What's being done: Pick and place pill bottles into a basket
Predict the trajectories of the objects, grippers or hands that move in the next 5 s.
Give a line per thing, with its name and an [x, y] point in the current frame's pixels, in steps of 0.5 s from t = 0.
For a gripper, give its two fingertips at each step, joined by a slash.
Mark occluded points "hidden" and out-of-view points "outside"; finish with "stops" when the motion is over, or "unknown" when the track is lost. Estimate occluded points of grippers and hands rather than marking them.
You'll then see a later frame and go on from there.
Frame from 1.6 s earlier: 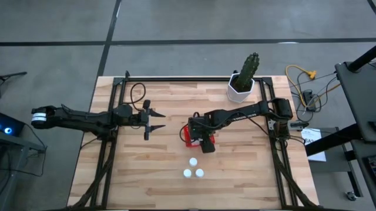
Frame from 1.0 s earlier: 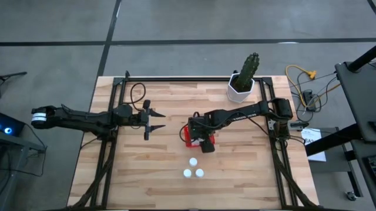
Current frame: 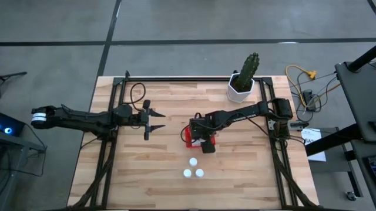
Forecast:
white pill bottle: [199, 142] [199, 142] [199, 142] [199, 142] [199, 142] [200, 142] [199, 140] [196, 129] [192, 118] [189, 113] [189, 111]
robot's left gripper: [166, 117]/[165, 124] [166, 116]/[166, 124] [166, 116]/[166, 124] [166, 116]/[166, 124] [166, 116]/[166, 124] [165, 116]/[165, 124] [165, 116]/[165, 123] [165, 115]/[165, 123] [165, 115]/[165, 124] [167, 107]/[168, 115] [176, 104]/[175, 113]
robot's right gripper: [201, 145]/[200, 137] [202, 145]/[201, 138] [202, 147]/[201, 140] [202, 146]/[201, 141] [201, 145]/[200, 140] [203, 145]/[202, 140] [203, 142]/[202, 137] [201, 137]/[200, 132] [193, 123]/[192, 117] [193, 117]/[192, 111] [193, 116]/[192, 110]

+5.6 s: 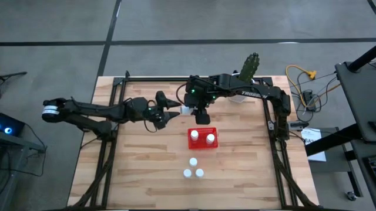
robot's left gripper: [181, 104]/[180, 112] [181, 104]/[181, 112] [183, 106]/[182, 114] [189, 104]/[188, 112] [188, 104]/[187, 112] [188, 106]/[187, 111] stops

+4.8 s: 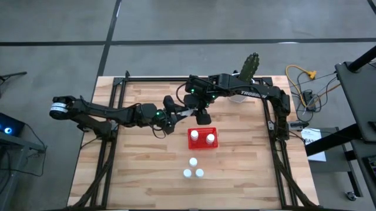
white pill bottle: [187, 112] [187, 112] [187, 112] [187, 111] [187, 111] [187, 111] [187, 114] [188, 121] [193, 135] [194, 141] [194, 144]
robot's left gripper: [188, 108]/[187, 114] [188, 108]/[187, 113] [188, 108]/[187, 112] [187, 108]/[186, 112] [186, 108]/[185, 112] [187, 109]/[186, 114] [187, 110]/[186, 115] [188, 118]/[186, 124] [194, 130]/[191, 136] [196, 138]/[192, 143] [194, 140]/[191, 145]
robot's right gripper: [191, 115]/[190, 109] [191, 115]/[190, 110] [191, 115]/[190, 109] [191, 116]/[189, 108] [197, 102]/[196, 94] [206, 70]/[209, 61] [204, 62]/[204, 60] [215, 51]/[215, 51] [225, 52]/[225, 52] stops

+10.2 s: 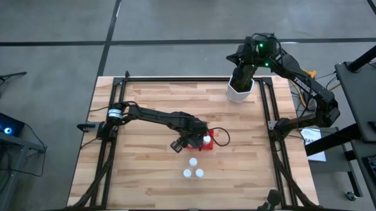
robot's left gripper: [192, 140]/[188, 144] [193, 141]/[189, 145] [193, 141]/[189, 145] [194, 140]/[189, 146] [196, 139]/[191, 145] [196, 132]/[191, 139] [187, 131]/[185, 134] [179, 130]/[178, 132] [168, 125]/[167, 126] [163, 123]/[162, 125] [159, 122]/[159, 123]
robot's right gripper: [226, 58]/[226, 58] [226, 58]/[226, 58] [226, 58]/[226, 58] [226, 58]/[226, 58] [226, 58]/[226, 58] [227, 59]/[227, 59] [225, 64]/[225, 64] [219, 72]/[219, 72] [214, 71]/[214, 71] [221, 65]/[221, 65] [222, 65]/[222, 65]

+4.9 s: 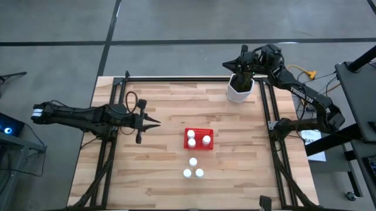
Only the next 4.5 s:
robot's right gripper: [222, 64]/[222, 64] [219, 73]/[219, 73] [217, 91]/[217, 91] [214, 111]/[214, 111] [213, 118]/[213, 118] [218, 118]/[218, 118] [217, 118]/[217, 118] [213, 122]/[212, 120] [212, 125]/[211, 118] [212, 126]/[210, 118]

